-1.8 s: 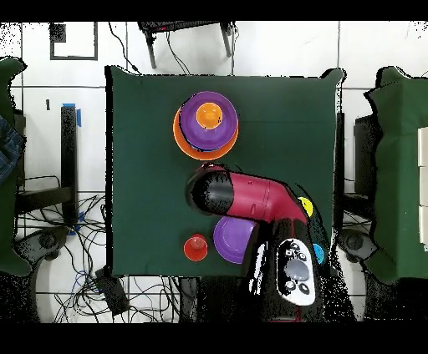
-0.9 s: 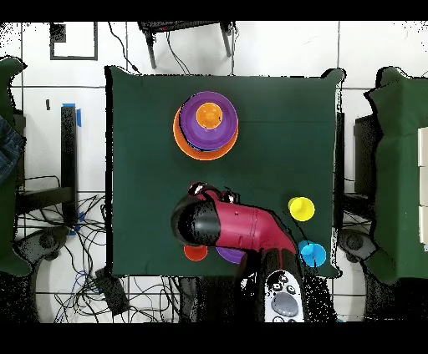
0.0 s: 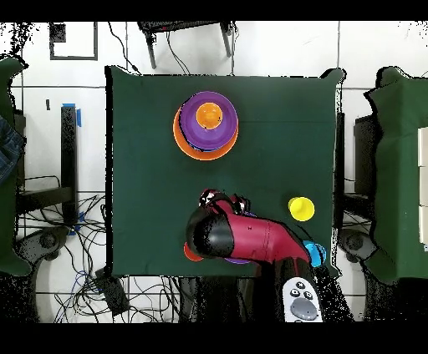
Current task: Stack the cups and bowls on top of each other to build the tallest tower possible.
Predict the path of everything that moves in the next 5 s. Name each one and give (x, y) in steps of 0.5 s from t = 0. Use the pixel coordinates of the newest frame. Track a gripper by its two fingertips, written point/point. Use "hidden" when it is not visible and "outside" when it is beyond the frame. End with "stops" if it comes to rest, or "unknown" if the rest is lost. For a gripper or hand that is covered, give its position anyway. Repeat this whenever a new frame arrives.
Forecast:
gripper: (221, 190)/(234, 194) (216, 194)/(229, 198) (214, 195)/(227, 198) (216, 193)/(229, 197) (216, 196)/(229, 199) (216, 200)/(228, 203) (215, 200)/(227, 203) (216, 201)/(228, 204) (220, 200)/(232, 203) stops

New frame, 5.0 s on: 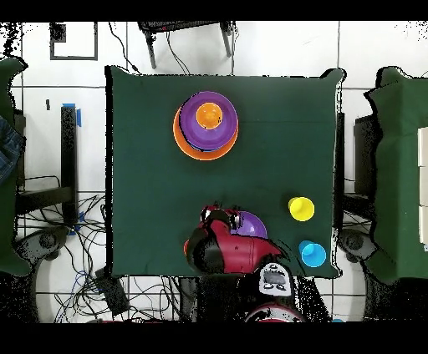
gripper: (220, 201)/(232, 204) (219, 208)/(231, 210) (217, 222)/(229, 225) (215, 226)/(227, 229) (213, 229)/(226, 232) (213, 229)/(225, 231) (214, 224)/(226, 226) (213, 220)/(225, 222) (211, 220)/(223, 222) (213, 220)/(225, 221) (219, 218)/(230, 220)

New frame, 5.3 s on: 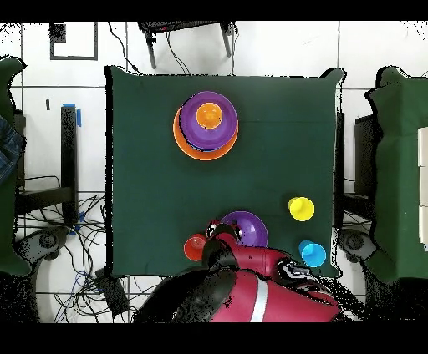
purple bowl: (241, 238) (242, 237) (247, 234) (247, 232) (245, 228) (242, 216) (241, 202) (242, 187) (233, 175) (223, 169) (220, 168)
gripper: (220, 217)/(232, 220) (220, 217)/(230, 219) (223, 218)/(226, 218) (224, 216)/(226, 217) (222, 216)/(223, 216) (217, 208)/(217, 208) (218, 193)/(218, 193) (220, 176)/(220, 176) (212, 161)/(212, 161) (199, 157)/(199, 157) (196, 156)/(196, 156)

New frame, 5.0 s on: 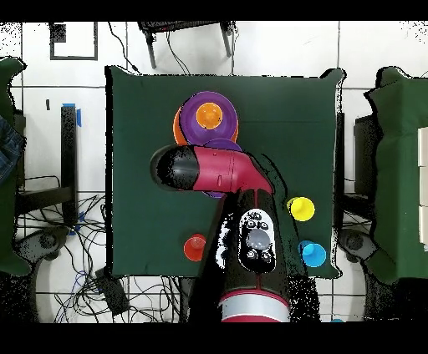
purple bowl: (220, 168) (220, 168) (221, 172) (223, 166) (223, 158) (222, 153) (223, 143) (222, 131) (220, 121) stops
gripper: (196, 156)/(196, 156) (196, 155)/(196, 155) (196, 159)/(196, 159) (196, 152)/(196, 152) (196, 144)/(196, 144) (194, 136)/(194, 136) (194, 126)/(194, 126) (194, 110)/(194, 110) (191, 103)/(191, 103) (191, 103)/(191, 103) (187, 107)/(187, 107)

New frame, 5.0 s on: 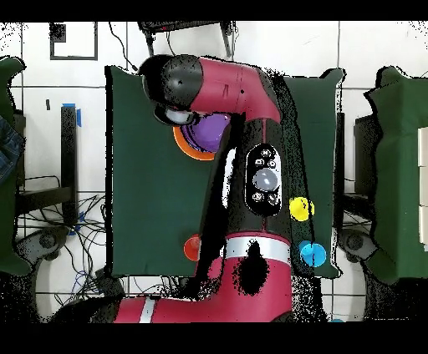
purple bowl: (217, 121) (218, 123) (218, 124) (218, 124) (219, 123) (225, 118) (235, 113) (233, 113) (227, 113) (223, 113) (220, 113)
gripper: (188, 107)/(188, 107) (186, 108)/(186, 108) (186, 109)/(186, 109) (186, 109)/(186, 109) (187, 109)/(187, 109) (195, 102)/(195, 102) (208, 95)/(208, 95) (205, 96)/(205, 96) (198, 97)/(198, 97) (196, 96)/(196, 96) (191, 96)/(191, 96)

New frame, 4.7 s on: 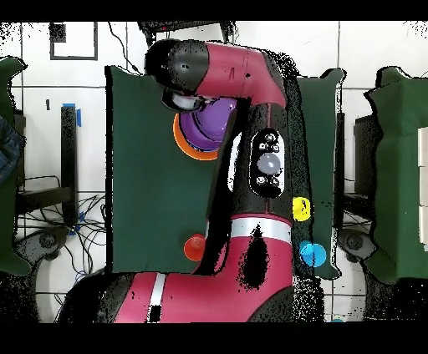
purple bowl: (222, 113) (219, 112) (217, 112) (217, 112) (216, 112) (215, 110) (214, 109) (213, 109) stops
gripper: (194, 96)/(194, 96) (190, 97)/(190, 97) (189, 99)/(189, 99) (190, 99)/(190, 99) (191, 101)/(191, 101) (188, 103)/(188, 103) (186, 103)/(186, 103) (188, 104)/(188, 104) (186, 105)/(186, 105) (187, 100)/(187, 100) (181, 97)/(181, 97)

